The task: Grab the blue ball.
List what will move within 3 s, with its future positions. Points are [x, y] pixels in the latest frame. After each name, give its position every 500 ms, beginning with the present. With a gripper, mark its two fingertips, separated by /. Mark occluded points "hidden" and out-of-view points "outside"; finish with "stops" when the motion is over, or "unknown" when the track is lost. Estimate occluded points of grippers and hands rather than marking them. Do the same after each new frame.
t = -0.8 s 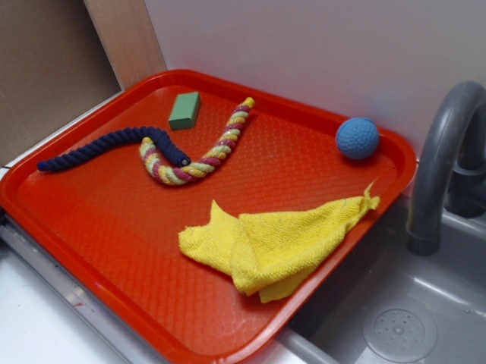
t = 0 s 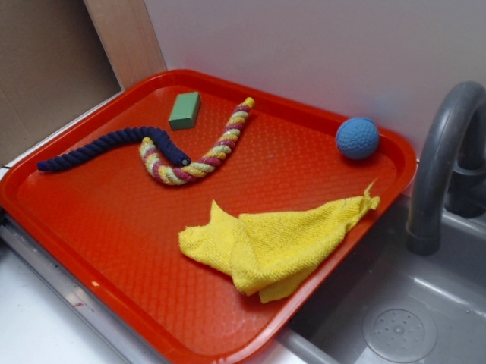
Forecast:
blue dimpled ball: [358, 138] [358, 138] [358, 138] [358, 138] [358, 138] [346, 138] [313, 137]
robot's right gripper: outside [84, 36]/[114, 41] [228, 86]/[271, 95] [321, 135]/[366, 149] [357, 145]/[399, 158] [347, 144]/[375, 155] [256, 110]/[279, 115]

